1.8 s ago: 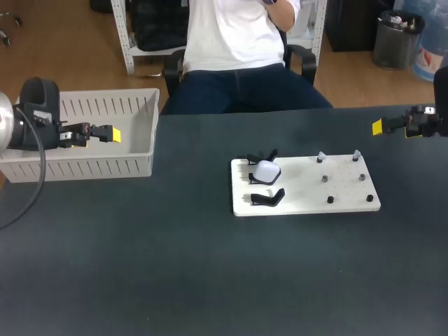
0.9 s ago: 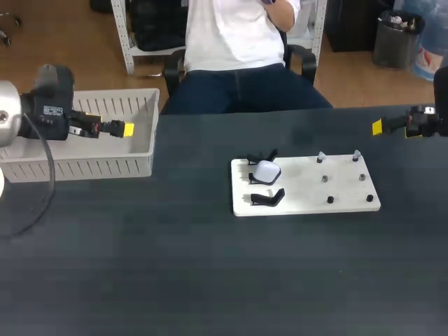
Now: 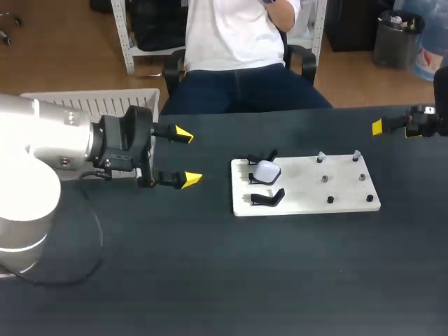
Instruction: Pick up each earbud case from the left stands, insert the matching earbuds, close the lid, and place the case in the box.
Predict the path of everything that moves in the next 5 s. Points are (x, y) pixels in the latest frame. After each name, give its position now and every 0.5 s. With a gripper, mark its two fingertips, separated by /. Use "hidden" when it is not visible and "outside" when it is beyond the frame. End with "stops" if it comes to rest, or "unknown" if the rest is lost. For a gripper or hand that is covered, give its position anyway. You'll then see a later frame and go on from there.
lavender earbud case: (267, 171) (267, 171) (267, 171) (267, 171) (267, 171) (267, 171) (267, 171) (267, 171) (267, 170) (266, 163) (264, 151)
robot's left gripper: (190, 139)/(197, 175) (217, 151)/(224, 186) (231, 155)/(236, 189) (235, 158)/(239, 192) (242, 157)/(246, 189) (252, 162)/(256, 186) (259, 163)/(261, 183) (263, 165)/(264, 182) (268, 168)/(268, 180) (268, 170)/(269, 177) (265, 154)/(265, 162)

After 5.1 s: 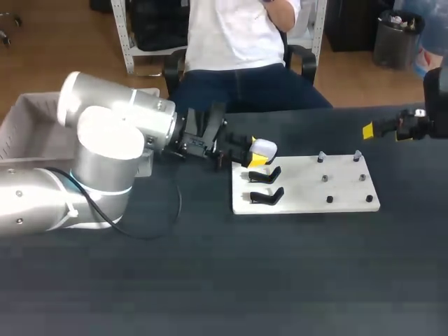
lavender earbud case: (263, 149) (280, 142) (297, 134) (299, 133) (288, 133) (282, 129) stops
robot's left gripper: (265, 151)/(265, 159) (284, 136)/(285, 145) (297, 134)/(298, 144) (300, 138)/(300, 147) (292, 137)/(293, 144) (287, 132)/(288, 140) stops
robot's right gripper: (367, 135)/(398, 137) (329, 145)/(358, 144) (312, 147)/(340, 147) (310, 141)/(337, 141) (321, 136)/(349, 130) (345, 144)/(377, 135) (359, 157)/(394, 142) (348, 165)/(381, 147) (343, 164)/(374, 147) (351, 163)/(369, 154) (354, 162)/(369, 154)

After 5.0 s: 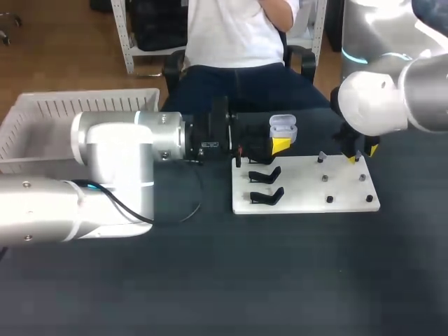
lavender earbud: (358, 155) (358, 155) (358, 154) (360, 152) (361, 147) (359, 135) (356, 133) (358, 136) (359, 136) (357, 135) (336, 125)
robot's right gripper: (354, 162)/(369, 154) (353, 161)/(366, 155) (353, 161)/(366, 155) (357, 159)/(363, 156) (359, 151)/(365, 149) (356, 138)/(362, 135) (354, 137)/(360, 134) (356, 139)/(364, 139) (356, 139)/(364, 139) (356, 139)/(365, 139) (341, 122)/(350, 123)

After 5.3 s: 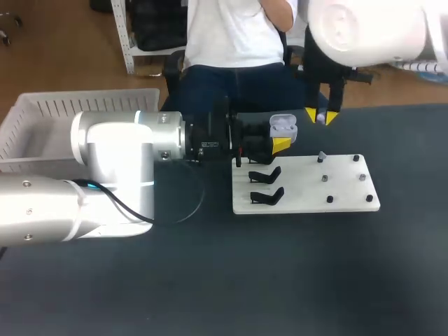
lavender earbud: (321, 118) (308, 117) (296, 116) (291, 119) (288, 123) (290, 123) (290, 123) (291, 124) (291, 124) stops
robot's right gripper: (321, 120)/(329, 122) (304, 115)/(312, 116) (296, 118)/(304, 120) (290, 121)/(298, 123) (288, 125)/(296, 127) (289, 124)/(297, 127) (290, 123)/(298, 126) (291, 124)/(298, 126) (290, 126)/(298, 129) (289, 128)/(297, 130) (282, 127)/(300, 131)

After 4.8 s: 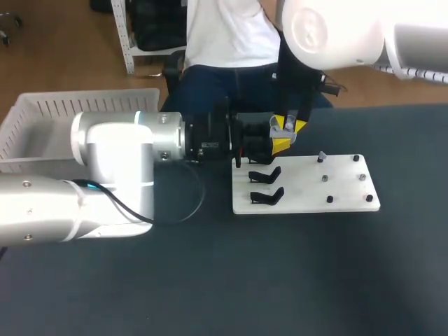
robot's right gripper: (287, 129)/(297, 131) (272, 121)/(302, 126) (295, 130)/(343, 134) (323, 127)/(368, 132) (319, 142)/(360, 150) (310, 148)/(348, 159) (304, 150)/(340, 166) (311, 155)/(330, 164) (315, 155)/(331, 163) (315, 157)/(330, 164) (317, 157)/(327, 162)

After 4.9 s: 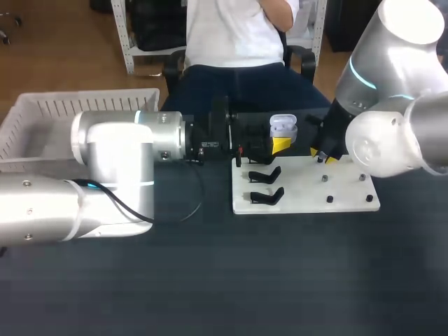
lavender earbud: (322, 156) (322, 156) (325, 149) (330, 141) (326, 136) (310, 130) (294, 124) (285, 121) (286, 124) stops
robot's right gripper: (317, 157)/(328, 162) (319, 159)/(325, 162) (321, 149)/(328, 152) (327, 144)/(334, 145) (325, 139)/(332, 138) (306, 129)/(314, 128) (277, 117)/(284, 115) (281, 119)/(288, 117) (282, 123)/(288, 121) stops

